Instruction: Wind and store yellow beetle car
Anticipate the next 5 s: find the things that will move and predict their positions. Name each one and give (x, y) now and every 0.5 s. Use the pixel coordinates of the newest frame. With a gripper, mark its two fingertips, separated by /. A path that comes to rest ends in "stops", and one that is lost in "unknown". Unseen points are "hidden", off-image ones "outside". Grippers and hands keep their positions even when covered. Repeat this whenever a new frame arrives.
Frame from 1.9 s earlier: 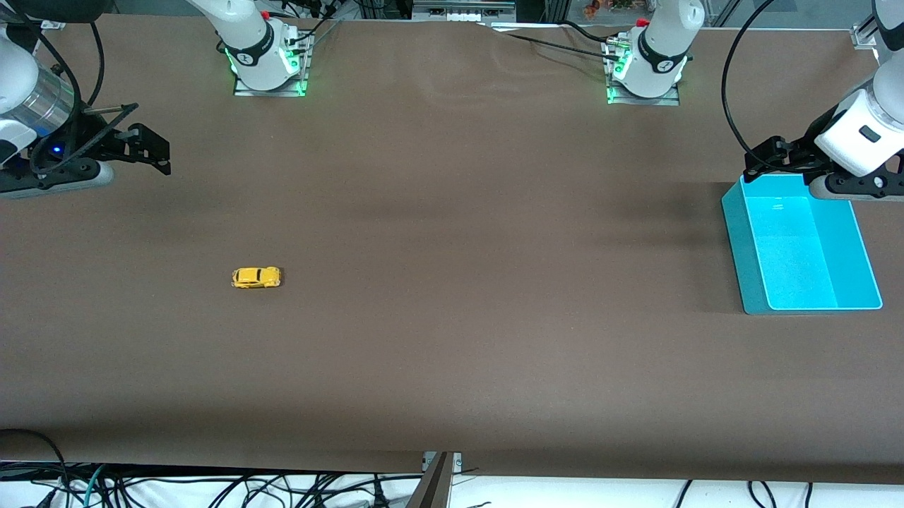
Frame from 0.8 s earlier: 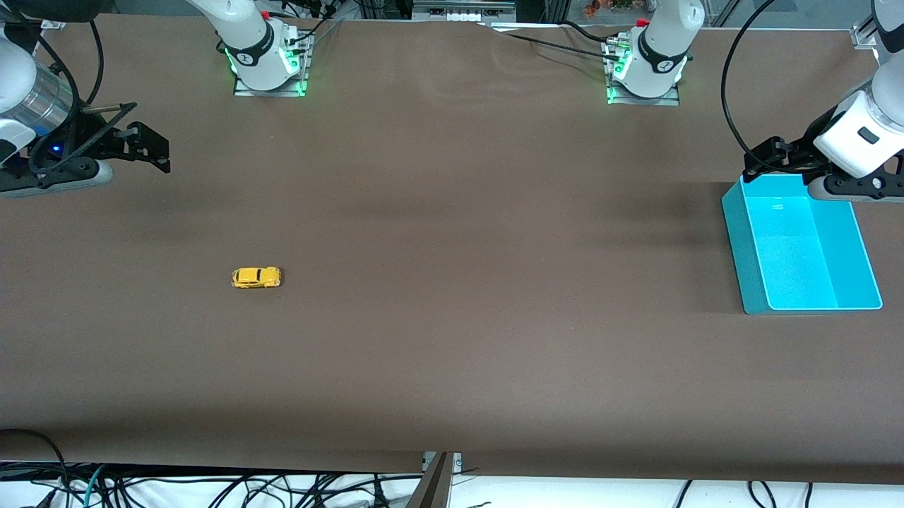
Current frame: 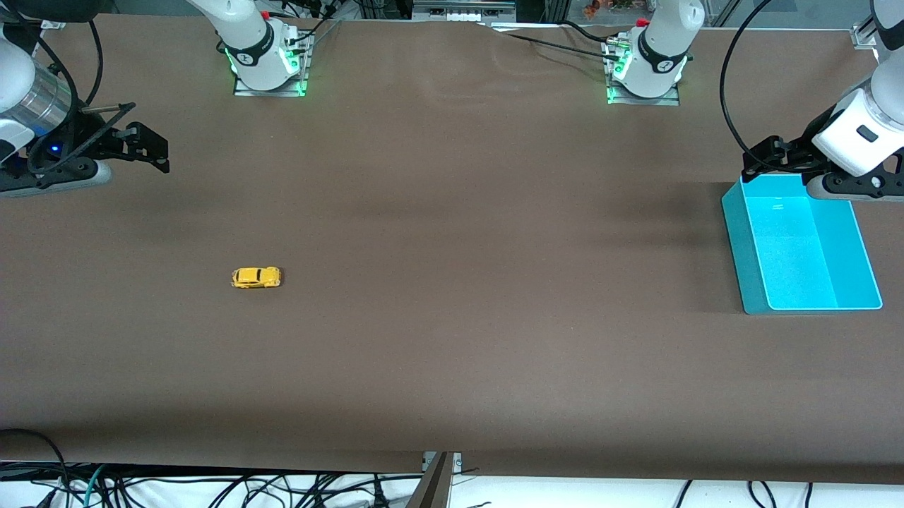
robot's right gripper: (106, 177)/(164, 168) (106, 177)/(164, 168) (106, 177)/(163, 168) (106, 177)/(163, 168) (107, 177)/(164, 168) (144, 197)/(195, 180) (201, 261)/(228, 223) (229, 288)/(239, 249) (241, 291)/(248, 255) (247, 284)/(253, 257) (256, 279)/(258, 264)

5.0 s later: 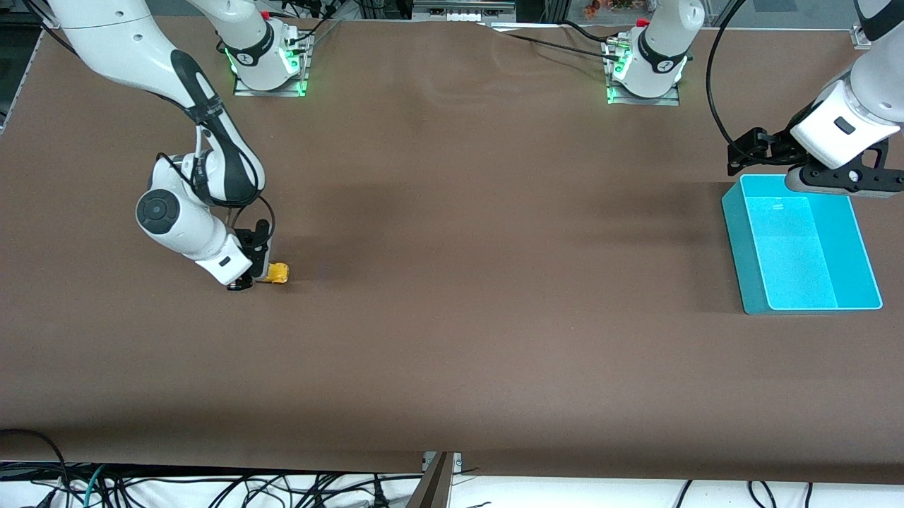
yellow beetle toy car: (266, 274) (270, 271) (248, 273) (220, 273) (190, 272) (188, 272) (211, 270) (372, 262) (562, 248) (655, 238) (694, 234)
robot's left gripper: (732, 170)/(787, 174) (733, 170)/(788, 174) (732, 169)/(787, 173) (732, 168)/(787, 172) (732, 167)/(787, 171) (732, 167)/(787, 171) (732, 167)/(787, 171) (732, 167)/(787, 171) (732, 166)/(787, 171) (731, 167)/(786, 171) (717, 175)/(769, 185)
robot's right gripper: (257, 279)/(259, 264) (263, 279)/(264, 264) (241, 281)/(243, 266) (208, 281)/(209, 266) (179, 280)/(180, 265) (172, 280)/(174, 265) (188, 295)/(189, 261) (175, 306)/(182, 265) (128, 261)/(153, 217) (100, 225)/(144, 189) (101, 187)/(154, 172)

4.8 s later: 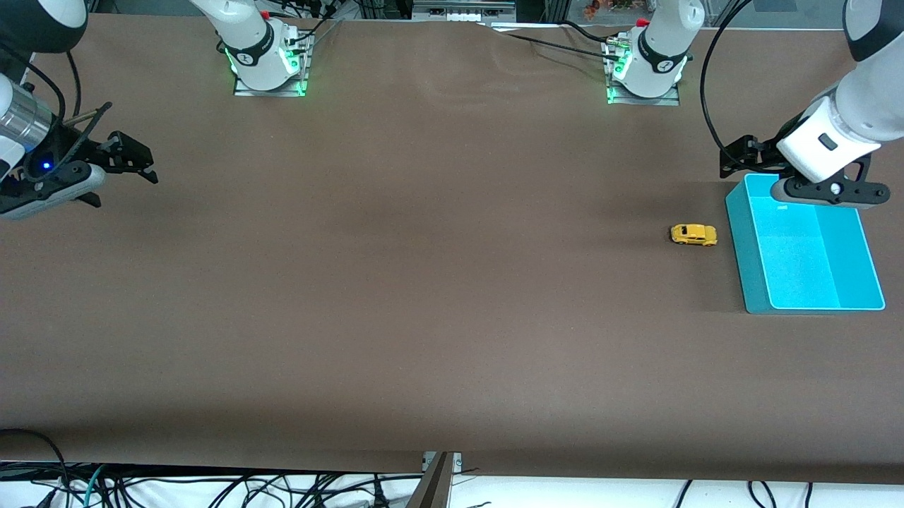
yellow beetle toy car: (694, 234) (694, 234) (694, 234) (694, 235) (695, 235) (695, 236) (700, 239) (732, 232) (785, 224) (799, 234) (789, 238)
robot's left gripper: (725, 172)/(778, 177) (708, 184)/(754, 202) (693, 201)/(725, 231) (705, 209)/(719, 245) (699, 221)/(703, 256) (695, 228)/(698, 253) (700, 232)/(702, 250) (724, 222)/(726, 242) (794, 210)/(797, 232) (800, 221)/(801, 241) (785, 227)/(785, 246)
robot's right gripper: (100, 201)/(152, 180) (105, 176)/(159, 167) (111, 170)/(165, 163) (100, 170)/(156, 164) (86, 172)/(145, 167) (92, 178)/(151, 172) (94, 179)/(153, 174) stops

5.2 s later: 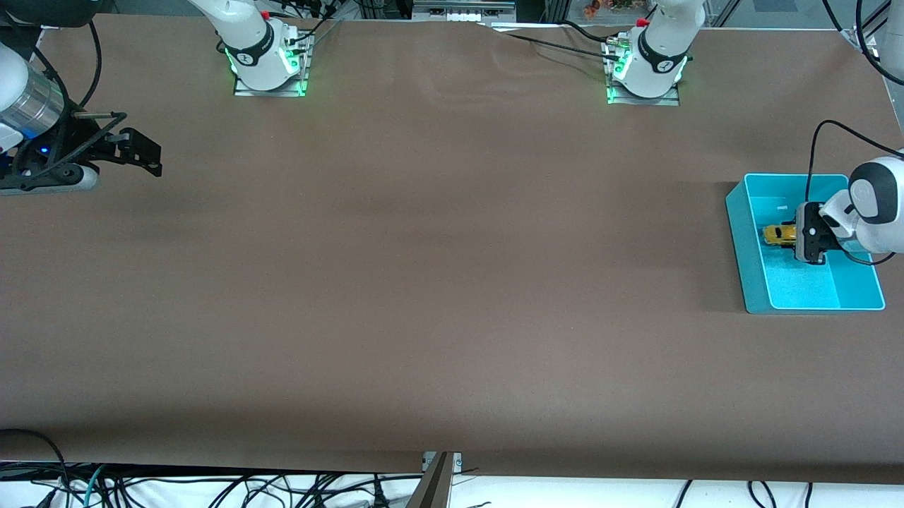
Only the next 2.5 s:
robot's left gripper: (785, 225)/(785, 245) (809, 217)/(808, 255) (827, 203)/(832, 251) (767, 187)/(791, 235) (744, 184)/(799, 210) (745, 185)/(801, 192)

